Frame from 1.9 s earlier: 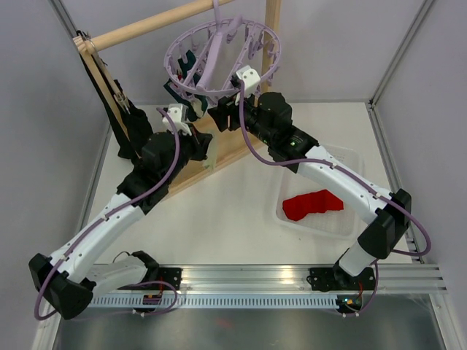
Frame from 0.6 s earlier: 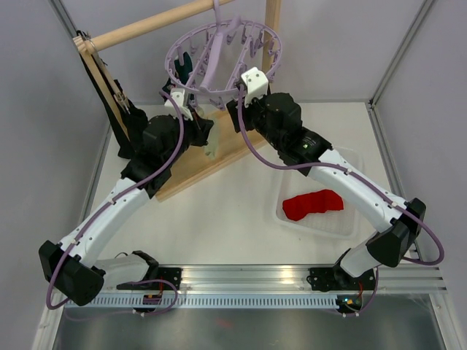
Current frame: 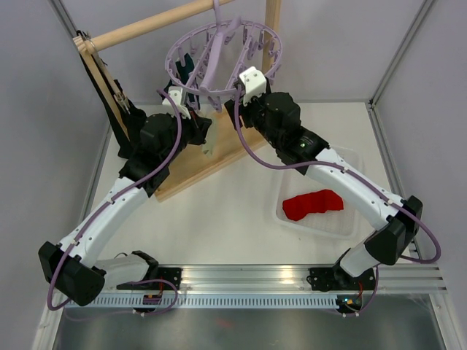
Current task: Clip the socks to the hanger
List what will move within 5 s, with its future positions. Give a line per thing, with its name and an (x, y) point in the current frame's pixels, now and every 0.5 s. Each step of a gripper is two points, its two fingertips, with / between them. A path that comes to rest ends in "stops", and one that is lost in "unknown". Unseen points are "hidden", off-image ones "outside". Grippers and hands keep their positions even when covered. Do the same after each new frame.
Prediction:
robot's left gripper: (210, 120)/(210, 120) (209, 120)/(209, 120) (209, 121)/(209, 121) (211, 122)/(211, 122) (212, 122)/(212, 122) (220, 130)/(220, 130) (228, 132)/(228, 132) (228, 127)/(228, 127) (229, 121)/(229, 121) (234, 114)/(234, 114) (237, 113)/(237, 113)
robot's right gripper: (229, 106)/(249, 92) (227, 104)/(246, 91) (229, 99)/(240, 91) (228, 99)/(236, 94) (228, 100)/(235, 95) (227, 99)/(234, 96) (227, 96)/(235, 94) (229, 96)/(236, 95) stops

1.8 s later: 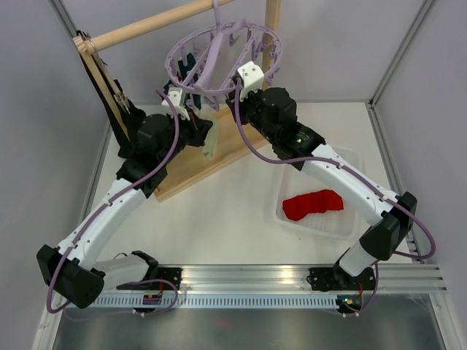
pale green sock: (209, 136) (210, 136) (212, 135) (213, 135) (214, 135) (215, 135) (216, 135) (217, 135) stops
robot's left gripper: (211, 122)/(211, 122) (216, 127)/(216, 127) (226, 135)/(226, 135) (228, 127)/(228, 127) (227, 122)/(227, 122) (232, 115)/(232, 115) (236, 113)/(236, 113) (238, 111)/(238, 111) (235, 110)/(235, 110) (230, 114)/(230, 114) (232, 125)/(232, 125)

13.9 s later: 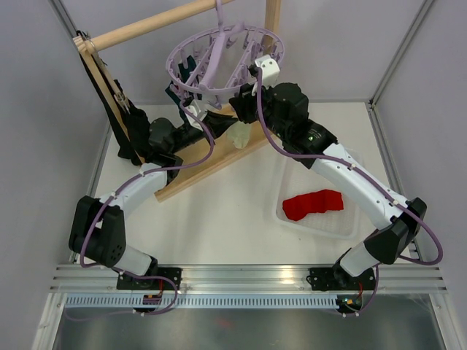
pale green sock: (239, 133) (237, 131) (236, 130) (235, 129) (234, 128) (233, 126) (232, 125) (231, 124) (229, 122) stops
robot's left gripper: (237, 118)/(237, 118) (237, 112)/(237, 112) (237, 109)/(237, 109) (237, 108)/(237, 108) (237, 108)/(237, 108) (237, 108)/(237, 108) (238, 108)/(238, 108) (240, 113)/(240, 113) (239, 111)/(239, 111) (236, 109)/(236, 109) (234, 113)/(234, 113)

